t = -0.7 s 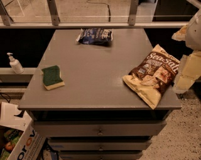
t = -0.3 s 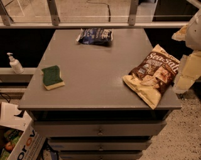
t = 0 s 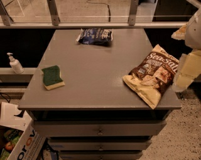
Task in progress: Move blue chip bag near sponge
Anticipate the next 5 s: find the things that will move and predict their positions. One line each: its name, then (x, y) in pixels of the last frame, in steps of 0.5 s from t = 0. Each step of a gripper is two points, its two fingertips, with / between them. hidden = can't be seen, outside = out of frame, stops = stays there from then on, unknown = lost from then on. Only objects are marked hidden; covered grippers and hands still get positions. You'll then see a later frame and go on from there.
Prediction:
robot gripper: (176, 89)/(172, 36) (156, 72)/(154, 27) (145, 64)/(145, 23) (139, 61)/(141, 23) (132, 62)/(138, 27) (125, 55)/(134, 25) (118, 49)/(130, 25) (111, 45)/(124, 26) (102, 42)/(118, 24) (97, 42)/(113, 24) (94, 42)/(109, 26)

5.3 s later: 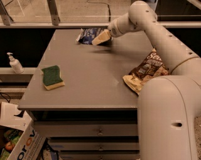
blue chip bag: (95, 37) (95, 36) (96, 36) (96, 35) (91, 35) (77, 36) (69, 44) (66, 52) (66, 59) (64, 61) (65, 62)
green and yellow sponge: (53, 78) (53, 78) (53, 78) (53, 78) (53, 78) (53, 78) (53, 78) (52, 78) (50, 81) (48, 84) (47, 85)
robot gripper: (93, 43)/(107, 27) (97, 43)/(104, 32) (103, 40)/(105, 34) (106, 36)/(107, 33) (103, 32)/(104, 30) (90, 32)/(91, 28) (81, 37)/(82, 34) (77, 45)/(78, 41) (77, 52)/(78, 48) (76, 54)/(77, 50) (76, 54)/(78, 50)

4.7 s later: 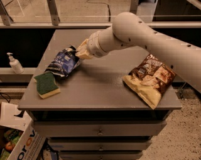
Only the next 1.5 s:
robot gripper: (76, 55)/(77, 50) (76, 54)/(78, 49) (76, 61)/(79, 43) (76, 68)/(80, 37)

